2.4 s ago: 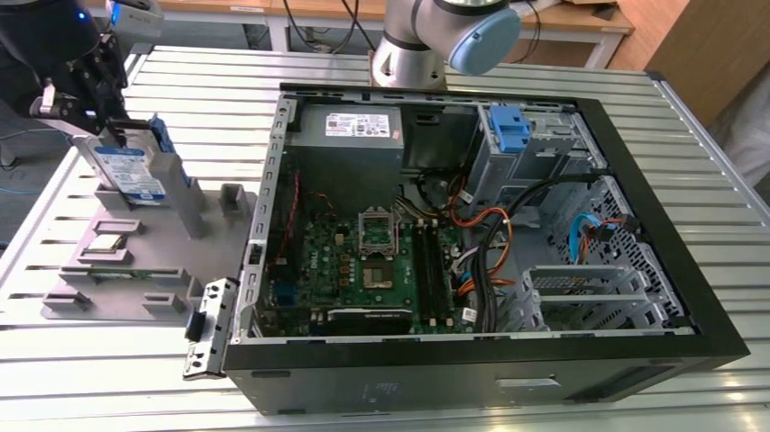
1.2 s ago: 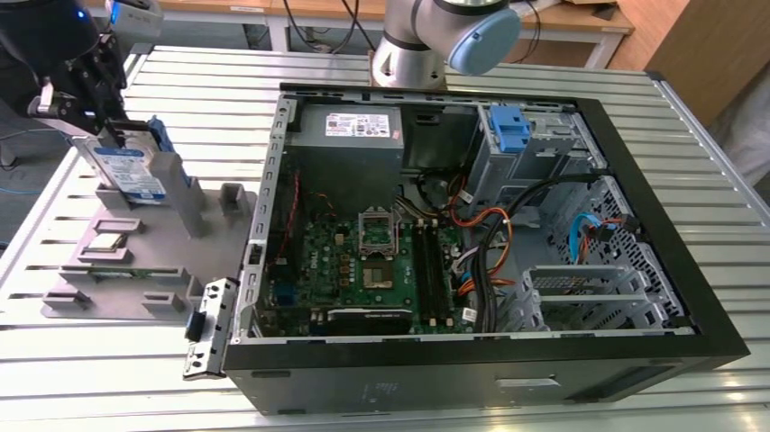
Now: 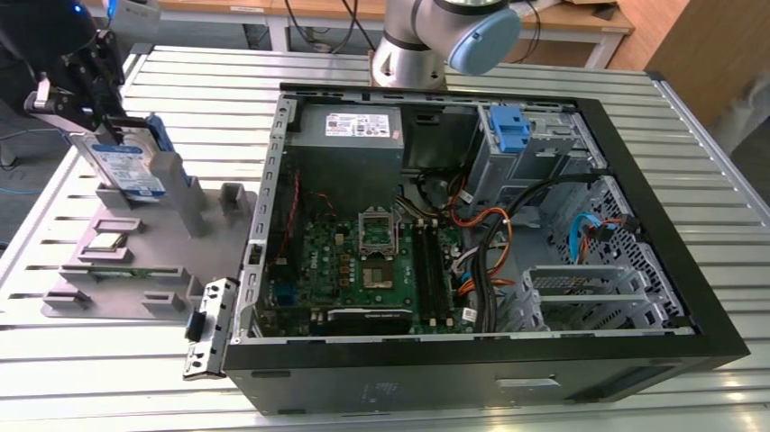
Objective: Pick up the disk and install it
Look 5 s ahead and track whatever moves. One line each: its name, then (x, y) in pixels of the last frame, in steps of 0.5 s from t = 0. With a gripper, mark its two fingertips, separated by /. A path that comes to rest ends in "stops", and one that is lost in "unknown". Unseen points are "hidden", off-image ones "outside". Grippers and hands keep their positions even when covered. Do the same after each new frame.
hard disk in blue caddy: (131, 161) (131, 160) (130, 160) (130, 160) (129, 158) (128, 156) (126, 154) (125, 152) (123, 149) (121, 145) (118, 140)
gripper: (119, 141)/(112, 156) (119, 139)/(111, 155) (119, 139)/(111, 155) (119, 139)/(111, 155) (117, 136)/(109, 152) (114, 131)/(105, 147) (113, 131)/(105, 146) (113, 131)/(105, 146) (113, 129)/(104, 145) (110, 125)/(101, 140) (106, 119)/(97, 134)

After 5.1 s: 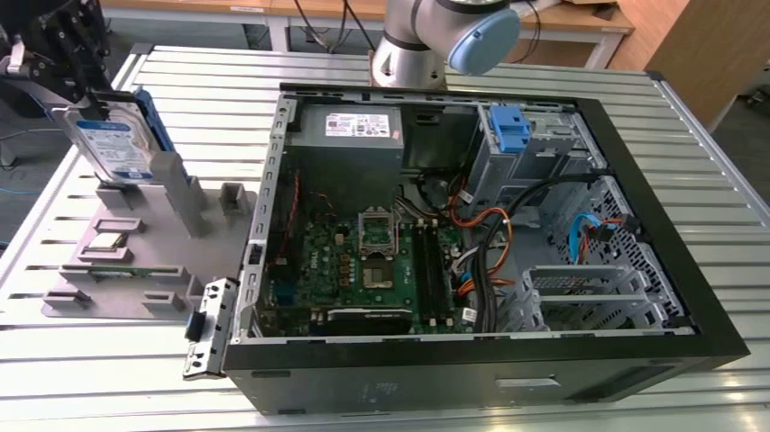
hard disk in blue caddy: (118, 139) (114, 134) (111, 128) (108, 122) (104, 115) (100, 108) (97, 102) (94, 96) (90, 89) (86, 82) (82, 75)
gripper: (105, 117)/(96, 133) (101, 111)/(92, 127) (97, 104)/(87, 120) (92, 97)/(82, 113) (88, 90)/(78, 106) (83, 83)/(72, 98) (78, 75)/(68, 91) (74, 68)/(63, 84) (69, 61)/(58, 77) (64, 53)/(52, 69) (59, 45)/(47, 61)

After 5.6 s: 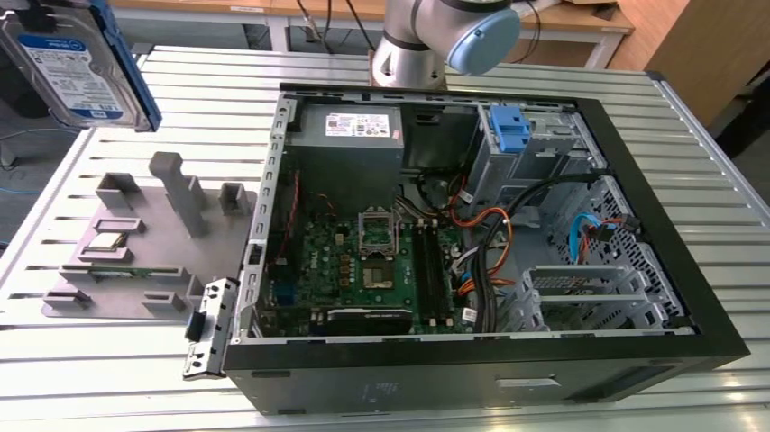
hard disk in blue caddy: (78, 67) (75, 60) (71, 53) (68, 47) (65, 42) (63, 39) (62, 38) (61, 34) stops
gripper: (53, 34)/(40, 50) (48, 26)/(35, 42) (43, 18)/(30, 34) (38, 10)/(24, 26) (34, 3)/(20, 19) outside/(17, 14) outside/(17, 14) outside/(13, 9) outside/(9, 4) stops

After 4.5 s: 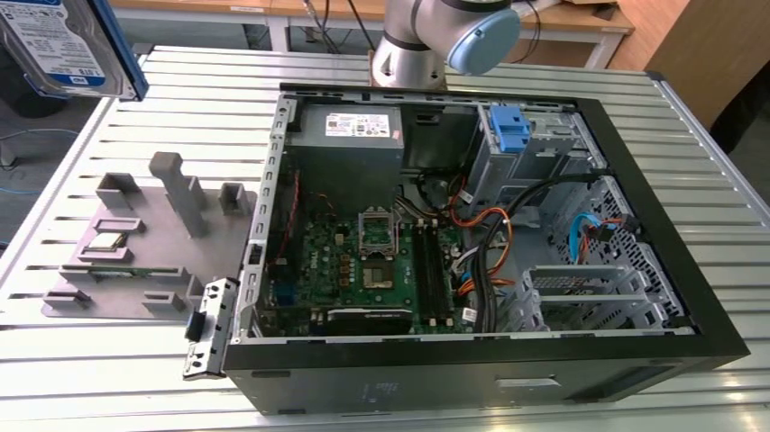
hard disk in blue caddy: (59, 30) (60, 30) (64, 30) (75, 31) (86, 31) (99, 32) (112, 32) (126, 33) (140, 33) (154, 34) (168, 35)
gripper: outside/(9, 3) outside/(10, 3) outside/(14, 3) outside/(25, 3) outside/(39, 3) outside/(53, 3) outside/(69, 3) outside/(85, 3) outside/(103, 4) outside/(119, 4) outside/(135, 4)

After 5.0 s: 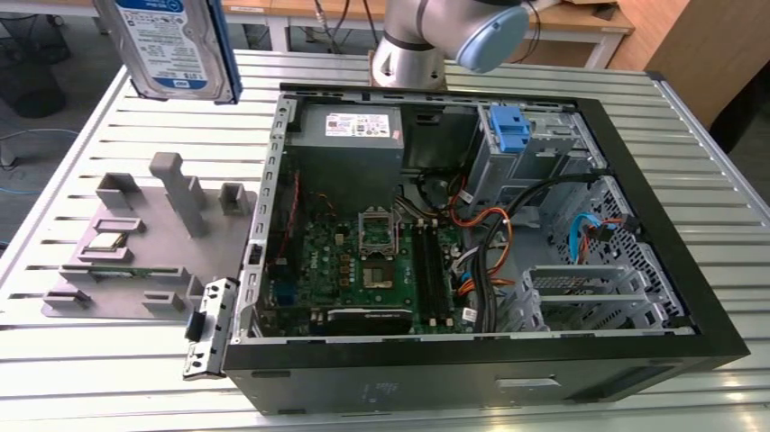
hard disk in blue caddy: (168, 35) (182, 36) (196, 36) (210, 37) (225, 38) (241, 38) (256, 39) (272, 40) (289, 41) (306, 42) (322, 43)
gripper: outside/(135, 4) outside/(151, 4) outside/(167, 4) outside/(184, 4) outside/(200, 4) outside/(216, 4) outside/(234, 5) outside/(254, 5) outside/(272, 5) outside/(290, 5) outside/(308, 5)

